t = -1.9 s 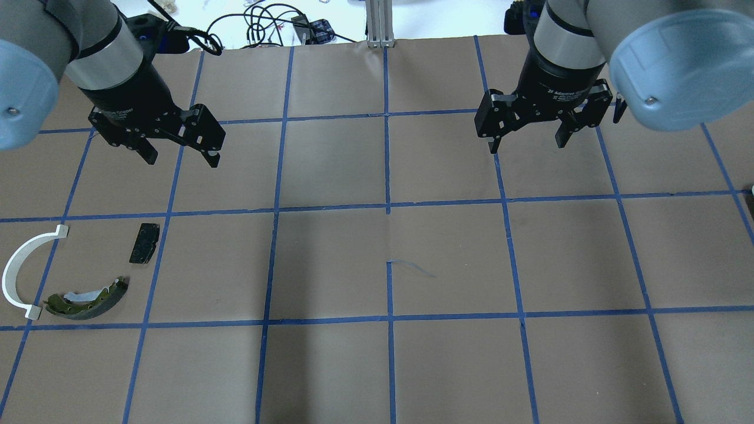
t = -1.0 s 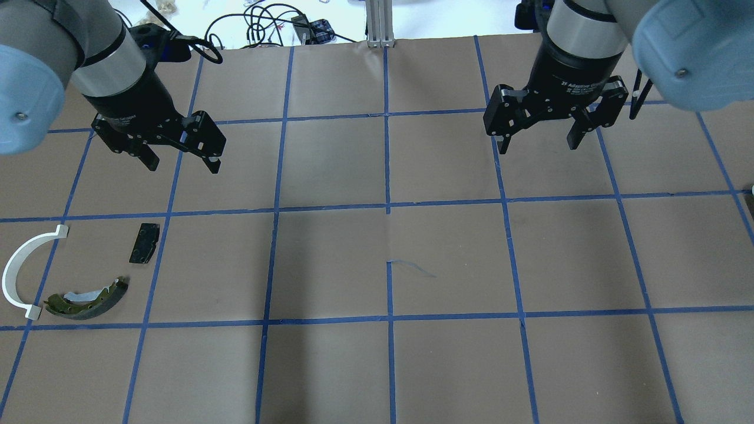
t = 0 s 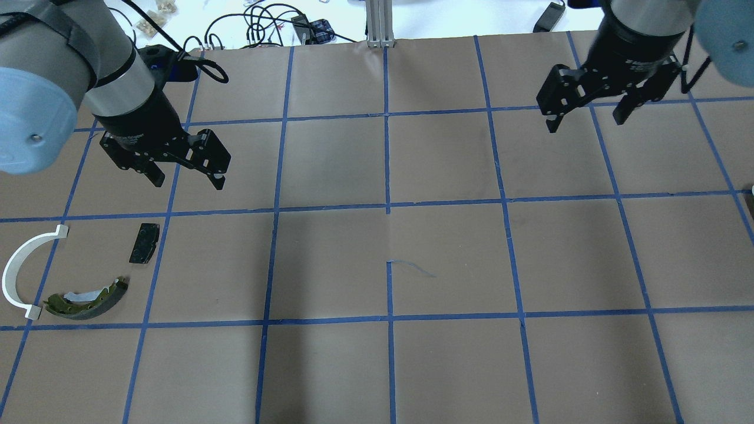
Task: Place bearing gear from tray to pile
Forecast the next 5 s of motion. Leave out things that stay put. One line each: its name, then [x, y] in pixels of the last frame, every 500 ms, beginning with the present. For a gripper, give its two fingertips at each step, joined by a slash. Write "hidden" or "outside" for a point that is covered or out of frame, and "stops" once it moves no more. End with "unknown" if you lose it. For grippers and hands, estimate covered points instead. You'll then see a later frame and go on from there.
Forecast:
robot's right gripper: [558, 128]/[620, 119] [710, 145]/outside outside outside outside outside outside outside outside outside outside

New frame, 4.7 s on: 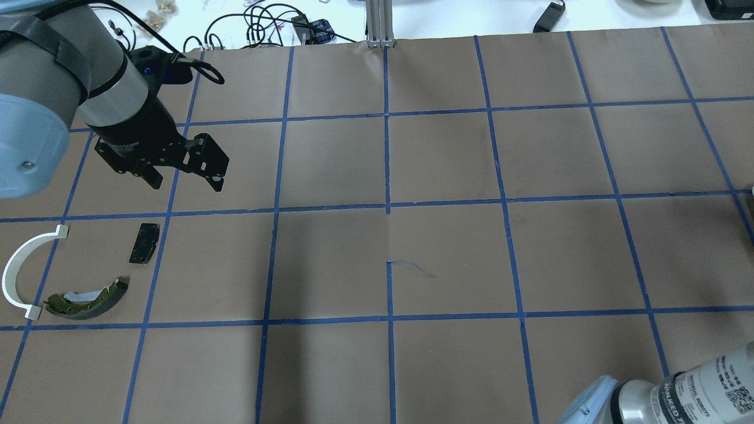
small black bearing gear: hidden hidden hidden [727, 199] [578, 163] [436, 182] [374, 222] [362, 238] stops
robot's left gripper: [163, 185]/[219, 187] [165, 185]/[221, 187] [165, 178]/[221, 180] [165, 175]/[220, 177] [166, 176]/[221, 178] [167, 184]/[222, 186] [164, 185]/[220, 188] [167, 188]/[222, 191] [201, 197]/[252, 201] [270, 208]/[316, 214] [310, 217]/[353, 223]
robot's right gripper: outside outside outside [741, 196]/[742, 186] [589, 161]/[594, 153] [429, 176]/[439, 172] [360, 230]/[371, 228] [373, 205]/[408, 200] [482, 161]/[529, 154] [641, 149]/[695, 146] outside

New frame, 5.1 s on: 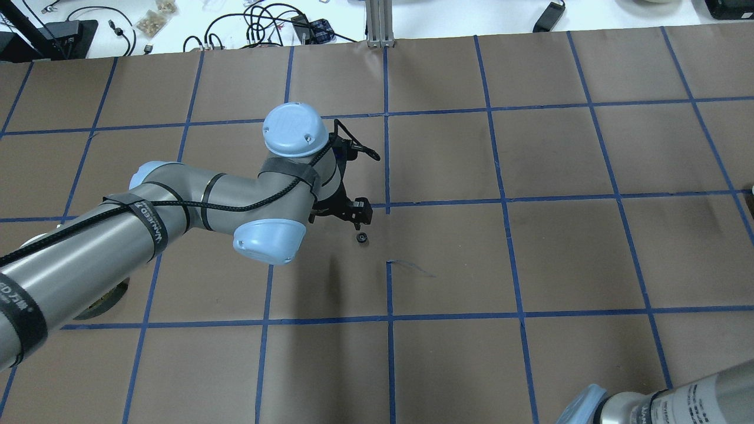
small black bearing gear: [362, 238] [362, 238] [362, 238] [361, 237] [348, 226] [318, 199] [274, 174] [171, 175] [97, 206] [97, 223] [106, 242]
small black bearing gear: hidden hidden hidden hidden hidden hidden hidden hidden hidden [690, 186] [559, 186]
robot's left gripper: [315, 219]/[357, 225] [329, 224]/[368, 231] [339, 231]/[370, 237] [343, 233]/[368, 238] [349, 236]/[362, 239] [345, 221]/[355, 223] [263, 168]/[274, 171] [146, 172]/[157, 174] [84, 208]/[95, 209] [94, 223]/[104, 224] [101, 243]/[111, 244]
robot's right gripper: outside outside outside outside outside outside outside outside outside [696, 180]/[708, 179] [553, 185]/[565, 185]

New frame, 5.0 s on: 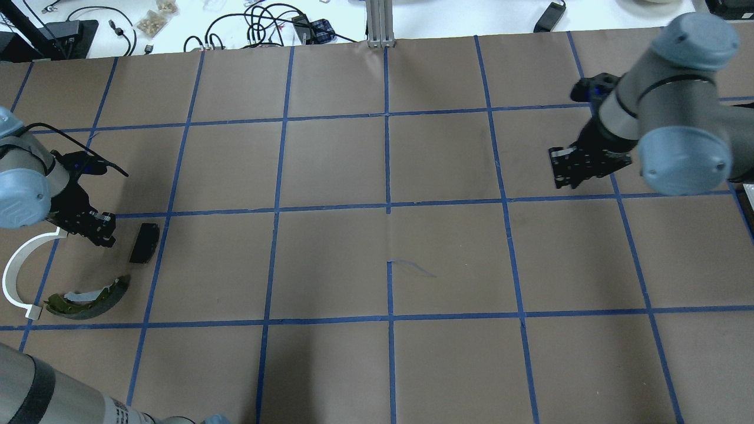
small black bearing gear: [565, 184] [445, 217] [389, 236] [373, 246] [363, 252] stops
robot's left gripper: [102, 241]/[111, 242] [97, 252]/[106, 252] [81, 241]/[113, 243] [95, 194]/[136, 199] [178, 162]/[222, 164] [273, 182]/[317, 180] [317, 213]/[361, 207] [335, 230]/[377, 223] [340, 244]/[380, 238] [347, 249]/[378, 244] [359, 249]/[369, 248]
robot's right gripper: [562, 184]/[575, 183] [432, 219]/[444, 219] [371, 254]/[382, 254] [365, 240]/[400, 237] [427, 201]/[474, 201] [459, 153]/[518, 152] [479, 130]/[543, 129] [502, 136]/[565, 131] [496, 137]/[558, 132] [501, 128]/[563, 124] [517, 121]/[579, 116]

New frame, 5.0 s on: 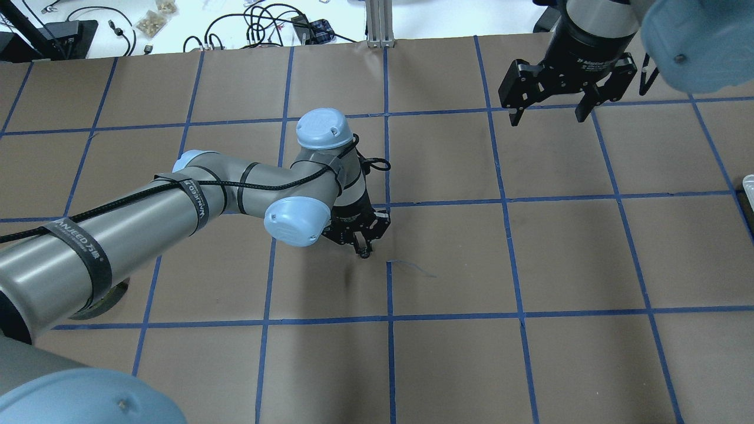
small black bearing gear: [363, 252] [280, 222] [197, 191] [128, 174] [105, 199] [82, 224] [84, 239] [86, 242] [81, 247] stops
robot's left gripper: [360, 249]/[369, 248] [343, 222]/[353, 221] [235, 166]/[246, 165] [105, 171]/[114, 170] [68, 196]/[76, 197] [71, 222]/[78, 223] [83, 235]/[89, 236] [85, 238]/[92, 239] [80, 243]/[87, 244] stops

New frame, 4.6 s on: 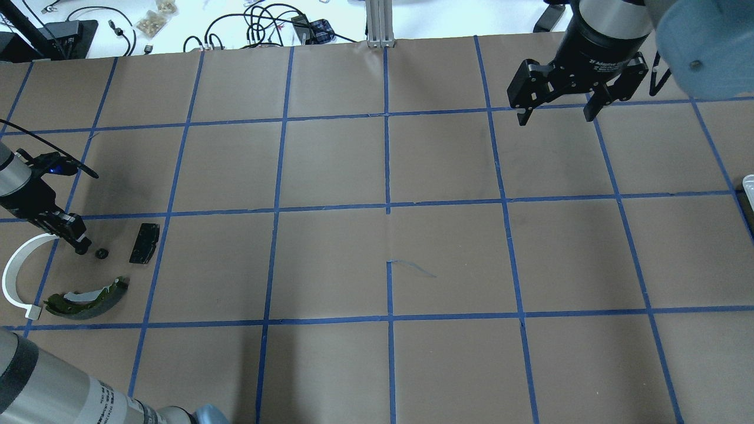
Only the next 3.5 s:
robot's left gripper: [80, 244]/[87, 246] [83, 246]/[90, 247] [81, 245]/[92, 247] [66, 223]/[95, 225] [96, 156]/[134, 156] [159, 128]/[207, 124] [178, 141]/[234, 144] [177, 162]/[233, 165]

